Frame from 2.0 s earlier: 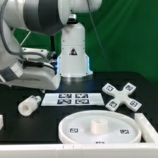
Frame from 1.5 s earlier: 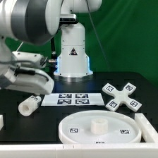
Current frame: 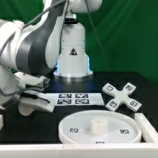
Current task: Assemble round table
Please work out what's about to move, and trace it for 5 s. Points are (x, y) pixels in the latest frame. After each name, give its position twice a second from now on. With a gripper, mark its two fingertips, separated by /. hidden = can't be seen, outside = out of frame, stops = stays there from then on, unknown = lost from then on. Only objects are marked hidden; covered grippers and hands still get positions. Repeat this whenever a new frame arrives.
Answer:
white cylindrical table leg: (30, 105) (34, 99) (39, 93) (44, 87) (67, 79) (80, 84) (91, 89) (95, 93) (100, 96) (101, 101) (101, 106)
gripper: (19, 102)/(38, 107) (22, 104)/(33, 106) (31, 94)/(43, 96) (38, 86)/(51, 89) (60, 79)/(75, 80) (63, 83)/(79, 84) (81, 85)/(98, 86) (89, 89)/(106, 90) (94, 91)/(111, 91) (92, 96)/(109, 97) (92, 103)/(109, 104)

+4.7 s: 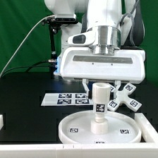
white cylindrical table leg: (101, 102) (101, 109) (101, 110) (100, 110) (100, 110) (100, 110) (100, 110) (100, 110) (101, 110) (99, 110) (99, 110)
gripper: (92, 98)/(110, 99) (92, 105)/(109, 107) (92, 107)/(109, 108) (91, 93)/(119, 93) (88, 100)/(116, 101) (88, 102)/(112, 103) (93, 101)/(109, 104) (97, 101)/(105, 106) (104, 101)/(104, 105) (96, 99)/(111, 106) (91, 100)/(114, 105)

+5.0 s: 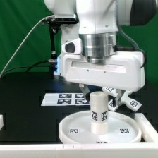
gripper: (91, 100)/(114, 105) (88, 102)/(115, 101) (85, 104)/(108, 99) (90, 103)/(108, 98) (92, 102)/(106, 99) (93, 101)/(110, 102) (91, 100)/(107, 103) (94, 100)/(103, 103) (92, 99)/(108, 104) (87, 99)/(113, 102) (90, 100)/(118, 100)

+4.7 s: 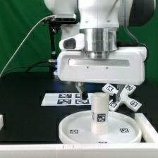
gripper: (87, 99)/(113, 101) (92, 101)/(120, 100) (92, 103)/(113, 100) (93, 104)/(109, 99) (95, 104)/(107, 101) (94, 103)/(109, 103) (91, 103)/(108, 105) (91, 102)/(105, 105) (97, 101)/(100, 105) (96, 100)/(103, 105) (91, 100)/(111, 104)

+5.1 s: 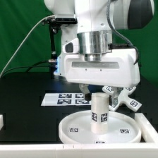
gripper: (90, 101)/(111, 104) (87, 102)/(114, 101) (89, 104)/(114, 102) (89, 104)/(109, 102) (92, 103)/(108, 102) (92, 105)/(109, 106) (93, 107)/(108, 109) (94, 106)/(106, 109) (92, 94)/(113, 97) (95, 92)/(116, 94) (115, 79)/(142, 78)

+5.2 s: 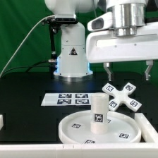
gripper: (116, 80)/(143, 80) (119, 79)/(145, 78) (119, 79)/(143, 78) (113, 81)/(136, 80) (117, 82)/(140, 83) (114, 83)/(137, 85) (118, 86)/(140, 87) (113, 94)/(134, 94) (112, 94)/(133, 94) (111, 96)/(131, 97) (113, 96)/(134, 96)

